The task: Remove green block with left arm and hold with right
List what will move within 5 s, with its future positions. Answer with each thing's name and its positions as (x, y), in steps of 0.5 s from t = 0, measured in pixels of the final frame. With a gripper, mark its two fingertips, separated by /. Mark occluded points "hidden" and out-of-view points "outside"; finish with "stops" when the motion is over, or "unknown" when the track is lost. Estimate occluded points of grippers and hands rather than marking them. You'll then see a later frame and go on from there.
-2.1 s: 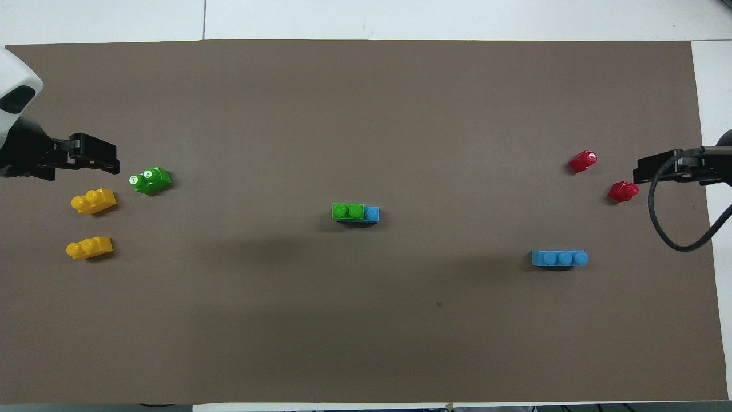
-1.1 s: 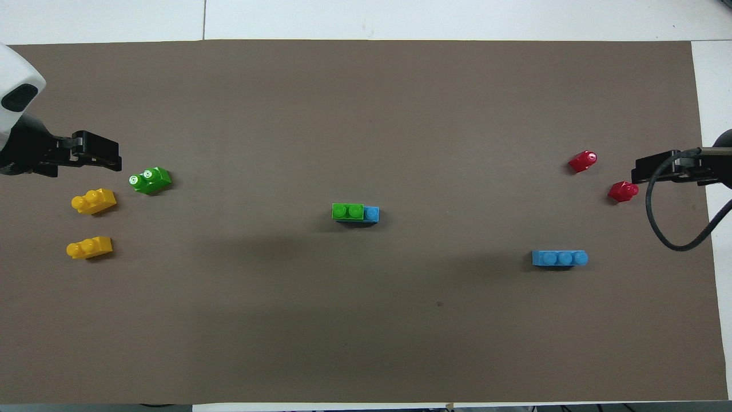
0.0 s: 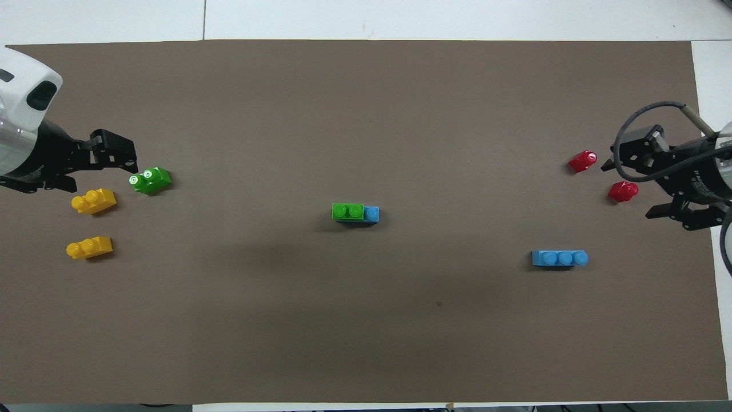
robot's left gripper: (130, 166)/(73, 184) (155, 161)/(104, 193) (215, 167)/(183, 213) (257, 172)/(242, 223) (290, 176)/(286, 224) (311, 178)/(312, 226) (325, 178)/(328, 223) (332, 186)/(335, 229) (338, 191)/(341, 233) (334, 190)/(340, 231) (339, 195)/(346, 236)
robot's right gripper: (648, 210)/(606, 167) (556, 225)/(533, 174) (484, 217)/(474, 170) (435, 234)/(430, 189) (396, 234)/(395, 190) (382, 234)/(383, 192) (374, 236)/(374, 195) (374, 233)/(375, 196) (369, 236)/(369, 199) (368, 235)/(369, 206) (369, 227)/(370, 212)

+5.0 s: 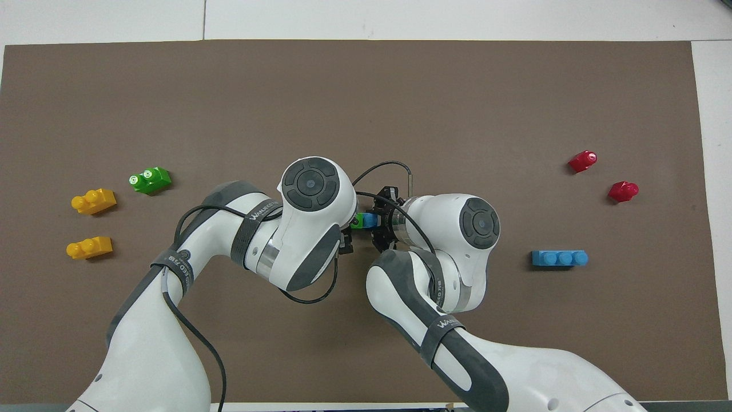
green block: (348, 220) (348, 218) hidden (322, 215) (265, 209) (197, 213) (155, 231) (157, 231) (159, 232) stops
long blue block: (355, 221) (355, 220) (355, 219) (362, 209) (383, 183) (481, 172) (531, 184) (536, 197) (535, 206) stops
robot's left gripper: (339, 195)/(346, 236) (340, 197)/(346, 234) (346, 208)/(348, 225) (323, 197)/(324, 214) (262, 199)/(258, 216) (196, 200)/(186, 214) (158, 220)/(142, 227) (166, 219)/(151, 224) (166, 226)/(151, 230) (170, 226)/(154, 231) (179, 222)/(140, 235)
robot's right gripper: (369, 227)/(370, 212) (369, 226)/(370, 212) (369, 226)/(370, 212) (370, 224)/(371, 209) (396, 192)/(397, 176) (504, 178)/(505, 162) (543, 195)/(544, 181) (550, 206)/(550, 191) (544, 213)/(543, 198) (546, 211)/(544, 197) (556, 209)/(551, 176)

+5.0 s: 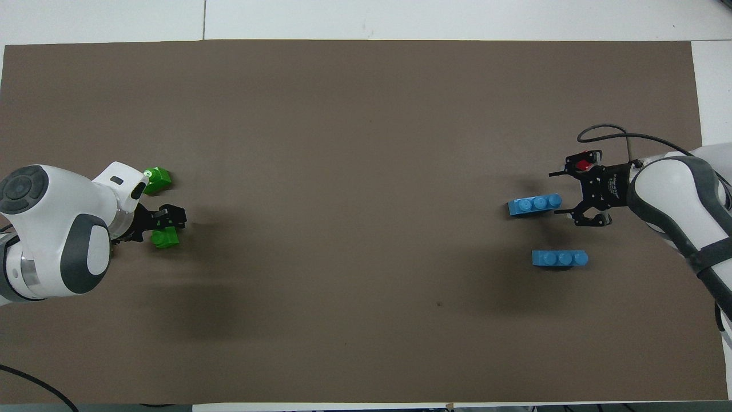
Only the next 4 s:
robot's left gripper: (179, 222)/(141, 235) (166, 210)/(124, 223) (130, 209)/(81, 225) (97, 215)/(39, 228) (79, 220)/(16, 227) (83, 205)/(21, 211) (84, 201)/(24, 207) (89, 197)/(28, 201) (87, 194)/(26, 199)
robot's right gripper: (556, 209)/(551, 176) (578, 201)/(571, 157) (625, 185)/(604, 138) (673, 166)/(625, 136) (705, 174)/(643, 162) (719, 184)/(653, 173) stops

